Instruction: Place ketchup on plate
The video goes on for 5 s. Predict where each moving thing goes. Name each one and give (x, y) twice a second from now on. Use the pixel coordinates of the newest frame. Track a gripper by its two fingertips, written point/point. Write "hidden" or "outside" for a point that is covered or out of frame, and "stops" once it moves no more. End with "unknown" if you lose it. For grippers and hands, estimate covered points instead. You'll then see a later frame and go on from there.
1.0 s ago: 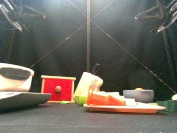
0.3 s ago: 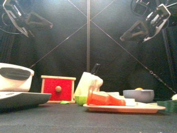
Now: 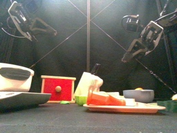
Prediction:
white rectangular block: (124, 102) (124, 102) (124, 102) (124, 102) (124, 102) (124, 102) (124, 102) (125, 97) (127, 81) (144, 72) (160, 79)
left gripper: (56, 33)/(56, 35) (58, 37)/(57, 39) (58, 37)/(57, 39) (58, 37)/(57, 39) (58, 37)/(57, 39) (58, 37)/(57, 39) (58, 37)/(57, 39) (58, 37)/(57, 39) (58, 37)/(57, 39) (58, 37)/(57, 39) (56, 34)/(55, 36)
right gripper: (122, 60)/(124, 61) (124, 81)/(126, 81) (125, 95)/(125, 95) (125, 97)/(124, 96) (124, 97)/(125, 97) (124, 99)/(127, 99) (129, 103)/(132, 102) (129, 98)/(133, 97) (131, 80)/(137, 81) (147, 70)/(158, 71) (168, 78)/(176, 79)

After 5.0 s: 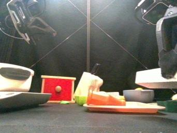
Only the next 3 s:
white rectangular block: (160, 79) (161, 92) (163, 105) (164, 112) stops
left gripper: (56, 34)/(55, 36) (56, 31)/(55, 33) (55, 29)/(55, 31) (55, 28)/(54, 31) (55, 30)/(54, 32) (53, 32)/(52, 34) (53, 32)/(52, 34)
right gripper: (168, 78)/(176, 79) (170, 91)/(176, 90) (172, 104)/(176, 102) (170, 102)/(176, 101) (161, 80)/(176, 82) (165, 75)/(176, 78) outside

